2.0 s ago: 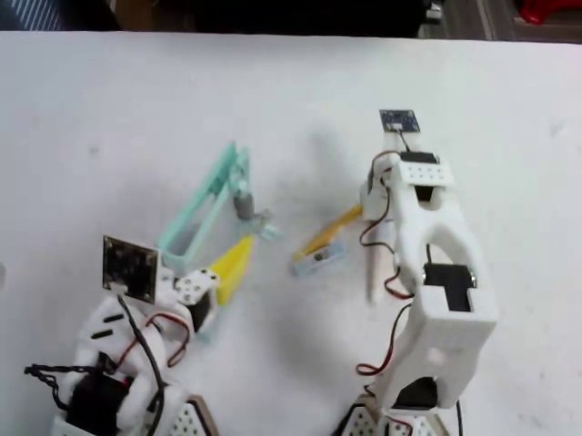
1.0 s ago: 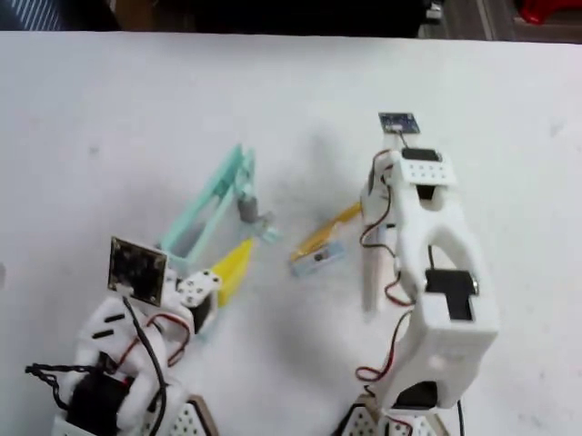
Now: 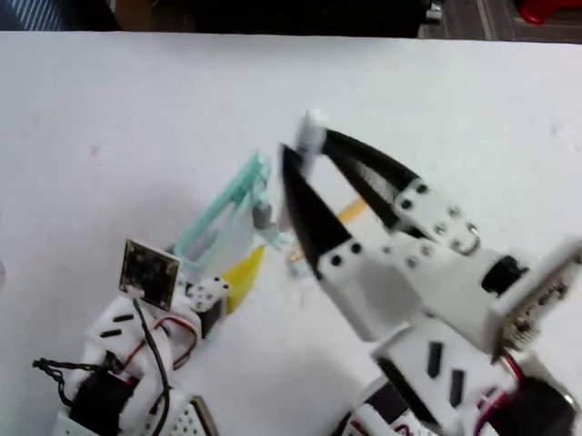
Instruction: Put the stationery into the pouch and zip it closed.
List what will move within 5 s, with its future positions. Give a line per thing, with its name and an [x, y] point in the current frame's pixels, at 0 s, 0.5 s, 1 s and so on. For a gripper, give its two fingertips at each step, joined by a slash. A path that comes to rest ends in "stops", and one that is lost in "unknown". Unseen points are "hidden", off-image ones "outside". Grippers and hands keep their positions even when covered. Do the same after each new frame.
white pen: [297, 173] [238, 171] [216, 181] hidden hidden hidden hidden hidden hidden hidden hidden
right gripper: [283, 144]/[322, 133] [213, 147]/[241, 133] [180, 153]/[213, 124] [241, 137]/[292, 101] [309, 141]/[365, 117] [335, 191]/[387, 178] [341, 209]/[388, 205] [344, 213]/[380, 214] [345, 210]/[376, 214] [346, 206]/[373, 211] [348, 201]/[370, 208]

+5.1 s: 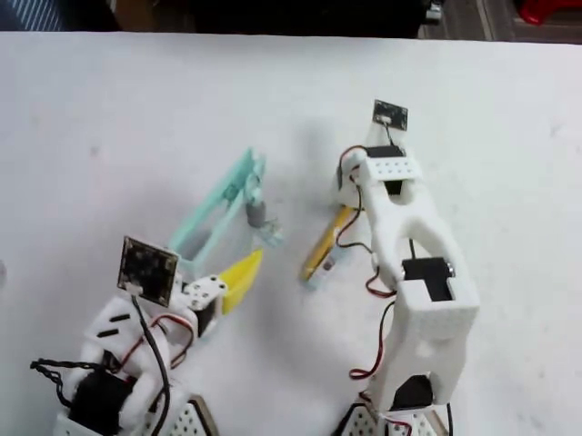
translucent teal zipper pouch: [226, 236] [224, 231] [223, 226] [224, 223] [228, 221] [228, 221] [227, 221] [228, 225] [228, 230] [227, 229] [222, 227]
orange pen: [333, 233] [335, 234] [337, 235] [345, 225] [361, 178] [346, 135] [299, 126] [240, 153] [221, 180] [227, 221] [220, 223]
left gripper: [216, 228]/[263, 249] [210, 227]/[249, 243] [204, 226]/[236, 236] [200, 227]/[228, 235] [201, 228]/[229, 239] [201, 228]/[229, 239] [200, 228]/[228, 238] [204, 227]/[242, 242] [206, 227]/[252, 247] [206, 227]/[251, 246] [202, 224]/[241, 232]
right gripper: [348, 200]/[369, 207] [349, 197]/[368, 204] [350, 195]/[366, 201] [354, 180]/[368, 184] [370, 133]/[387, 135] [356, 99]/[377, 100] [305, 95]/[330, 92] [239, 122]/[263, 114] [214, 152]/[235, 142] [219, 163]/[277, 126] [234, 152]/[293, 119]

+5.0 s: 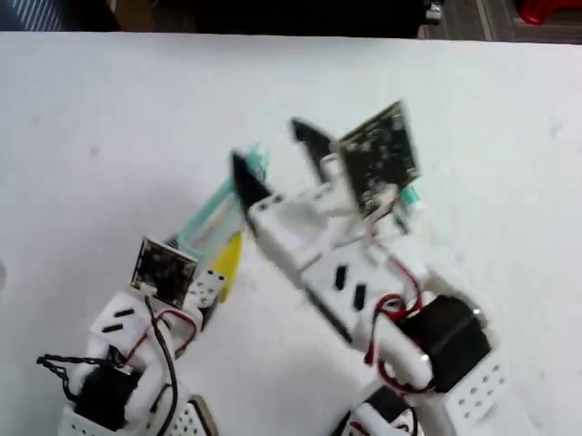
green and white glue stick: [402, 186] hidden [402, 186] [402, 186] [401, 183] [410, 159] [394, 127] [369, 143] [392, 177] [395, 206] [317, 187]
left gripper: [202, 224]/[241, 232] [202, 224]/[241, 232] [202, 224]/[241, 232] [202, 224]/[241, 232] [202, 224]/[241, 232] [202, 224]/[241, 232] [202, 224]/[241, 232] [202, 224]/[241, 232] [202, 224]/[241, 232] [202, 224]/[241, 232] [204, 225]/[252, 237]
right gripper: [234, 152]/[293, 119] [334, 165]/[384, 148] [381, 177]/[422, 166] [383, 181]/[418, 169] [385, 176]/[409, 167] [396, 148]/[417, 142] [373, 113]/[401, 105] [346, 122]/[383, 112] [379, 145]/[422, 140] [385, 170]/[428, 169] [301, 162]/[339, 156]

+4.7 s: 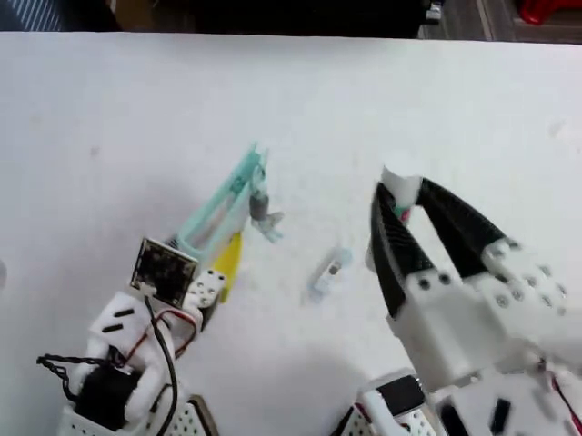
translucent teal zipper pouch: [222, 227] [228, 229] [229, 231] [229, 231] [215, 229] [207, 227] [194, 227] [187, 225] [188, 227] [190, 232] [200, 232]
green and white glue stick: [391, 216] [267, 167] [230, 171] [224, 172] [201, 228] hidden hidden hidden hidden hidden hidden
light blue eraser: [331, 272] hidden hidden hidden [331, 272] hidden [331, 272] [331, 272] [330, 271] [323, 265] [296, 239]
left gripper: [202, 224]/[241, 232] [206, 225]/[259, 241] [206, 225]/[259, 247] [206, 225]/[257, 249] [189, 223]/[241, 236] [184, 221]/[230, 232] [170, 215]/[217, 218] [164, 211]/[210, 213] [164, 212]/[212, 214] [166, 218]/[221, 223] [176, 220]/[230, 230]
right gripper: [381, 182]/[421, 180] [247, 148]/[285, 140] [208, 153]/[239, 143] [203, 153]/[231, 144] [170, 229]/[194, 203] [223, 179]/[268, 150] [297, 149]/[355, 140] [325, 220]/[375, 210] [321, 257]/[359, 245] [316, 257]/[342, 250] [284, 231]/[311, 221]

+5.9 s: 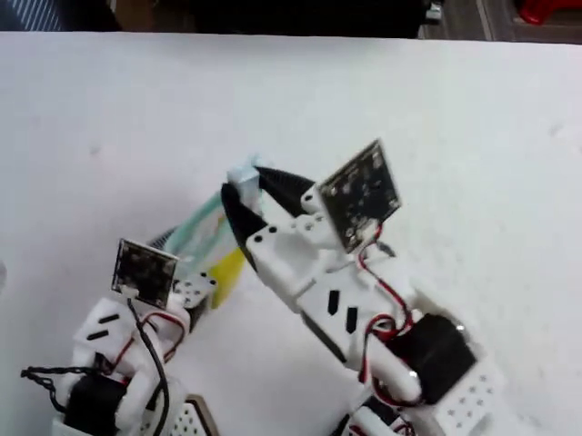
translucent teal zipper pouch: [216, 232] [210, 228] [215, 231] [202, 227] [208, 228] [213, 230] [216, 231] [215, 233] [213, 233] [207, 233] [194, 234]
light blue eraser: [247, 191] [224, 186] [211, 194] [189, 183] [206, 186] [223, 189] [232, 193] [232, 195] hidden hidden hidden
left gripper: [192, 223]/[246, 243] [193, 226]/[242, 250] [195, 226]/[240, 256] [190, 224]/[234, 249] [188, 224]/[237, 246] [186, 223]/[241, 243] [185, 223]/[244, 240] [185, 223]/[244, 241] [185, 223]/[237, 247] [183, 221]/[238, 248] [168, 219]/[221, 251]
right gripper: [226, 183]/[255, 167] [201, 176]/[228, 159] [189, 187]/[214, 169] [165, 174]/[188, 156] [188, 180]/[213, 158] [210, 185]/[237, 160] [234, 169]/[255, 150] [231, 157]/[243, 151] [210, 197]/[221, 190] [211, 193]/[222, 185] [207, 204]/[217, 196]

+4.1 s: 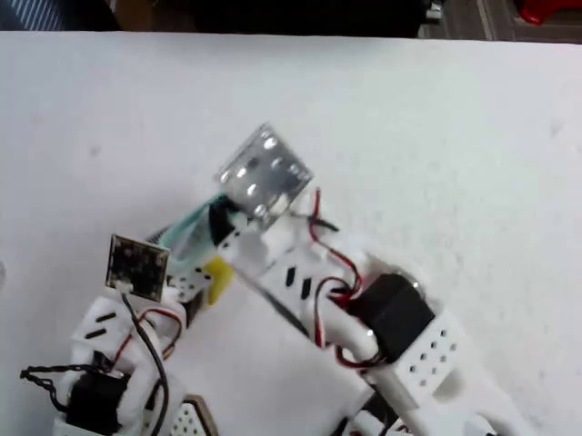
translucent teal zipper pouch: [212, 233] [206, 233] [191, 234] [189, 233] [211, 232] [232, 232] [236, 232] [236, 232] [238, 234] [241, 220] [243, 216]
left gripper: [185, 223]/[236, 248] [183, 221]/[238, 248] [165, 219]/[216, 252] [153, 209]/[216, 219] [185, 221]/[233, 243] [216, 233]/[250, 268] [225, 235]/[252, 271] [225, 235]/[250, 268] [212, 240]/[249, 269] [171, 223]/[222, 234] [175, 216]/[227, 227]
right gripper: [213, 203]/[224, 195] [211, 190]/[221, 183] [206, 208]/[216, 199] [224, 193]/[238, 183] [244, 210]/[256, 182] [264, 227]/[274, 180] [258, 232]/[266, 185] [238, 223]/[237, 185] [246, 217]/[249, 197] [253, 200]/[258, 188] [230, 193]/[241, 181]

